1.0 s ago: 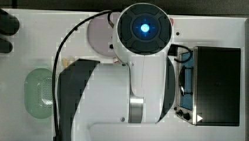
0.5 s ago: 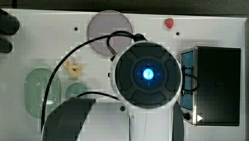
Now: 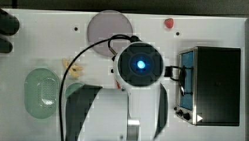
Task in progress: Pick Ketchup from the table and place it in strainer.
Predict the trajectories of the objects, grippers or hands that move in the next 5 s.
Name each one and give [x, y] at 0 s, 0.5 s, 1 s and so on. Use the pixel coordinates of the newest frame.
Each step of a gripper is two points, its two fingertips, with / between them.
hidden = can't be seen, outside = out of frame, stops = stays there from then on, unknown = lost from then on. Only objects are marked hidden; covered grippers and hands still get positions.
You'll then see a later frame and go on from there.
red ketchup bottle: [121, 77] hidden hidden [121, 77] [121, 76] [120, 75] [107, 73] [92, 71] [66, 80] [36, 91] [38, 93]
gripper: [139, 83]/[121, 65] [136, 90]/[117, 85] [135, 82]/[117, 83] [134, 81]/[118, 84] [131, 83]/[116, 87] [129, 82]/[118, 84] [134, 86]/[121, 89] [119, 71]/[103, 74] [71, 87]/[55, 89] [41, 98]/[25, 99] [46, 102]/[30, 101]

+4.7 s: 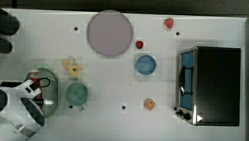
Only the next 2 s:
red ketchup bottle: [36, 92] [39, 94] [42, 96] stops
gripper: [40, 101]/[25, 101] [51, 101]/[32, 99] [51, 93]/[31, 86] [69, 93]/[47, 79] [132, 84]/[115, 63]

